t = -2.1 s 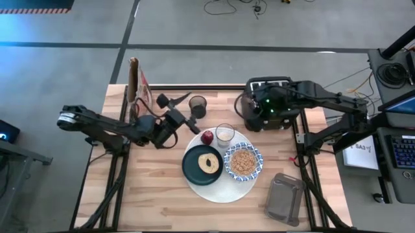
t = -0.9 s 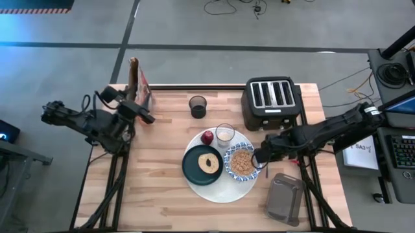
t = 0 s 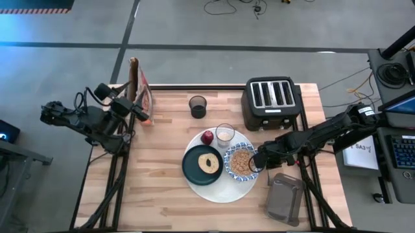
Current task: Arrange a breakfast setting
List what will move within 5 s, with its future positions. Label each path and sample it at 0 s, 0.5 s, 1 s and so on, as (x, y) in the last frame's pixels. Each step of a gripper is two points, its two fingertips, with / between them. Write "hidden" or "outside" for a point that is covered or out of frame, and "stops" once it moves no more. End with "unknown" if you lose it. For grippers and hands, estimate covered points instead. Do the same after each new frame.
grey translucent container: (285, 199) (285, 199) (285, 199) (285, 199) (285, 199) (285, 199) (287, 200) (290, 201) (294, 203) stops
robot's left gripper: (133, 81)/(144, 89) (133, 82)/(144, 90) (133, 81)/(144, 90) (133, 82)/(144, 90) (133, 82)/(145, 90) (133, 82)/(145, 90) (133, 82)/(145, 90) (133, 81)/(144, 89) (132, 81)/(144, 89) (151, 94)/(159, 105) (171, 116)/(176, 127)
robot's right gripper: (267, 169)/(267, 169) (266, 165)/(267, 165) (262, 164)/(262, 164) (259, 165)/(262, 165) (259, 169)/(262, 169) (260, 185)/(263, 185) (271, 205)/(273, 203) (274, 213)/(277, 211) (258, 171)/(259, 168) (268, 150)/(269, 147) (272, 153)/(272, 151)

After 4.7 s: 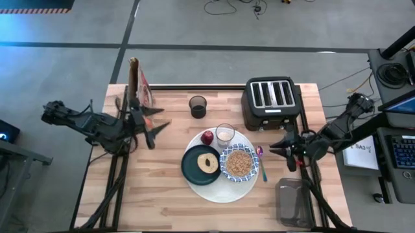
robot's left gripper: (164, 108)/(169, 120) (175, 119)/(179, 130) (179, 121)/(184, 132) (185, 131)/(189, 143) (189, 134)/(192, 146) (200, 147)/(201, 159) (189, 149)/(189, 160) (178, 144)/(178, 155) (173, 139)/(175, 150) (173, 139)/(174, 149) (169, 141)/(169, 152)
robot's right gripper: (270, 150)/(270, 147) (273, 153)/(273, 151) (270, 157)/(269, 155) (268, 152)/(268, 150) (273, 163)/(272, 160) stops

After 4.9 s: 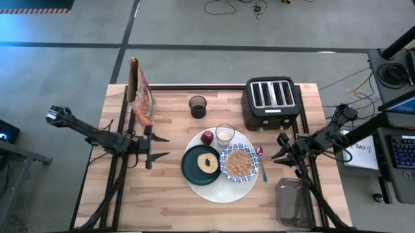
robot's left gripper: (170, 142)/(170, 152) (166, 139)/(166, 150) (162, 136)/(162, 147) stops

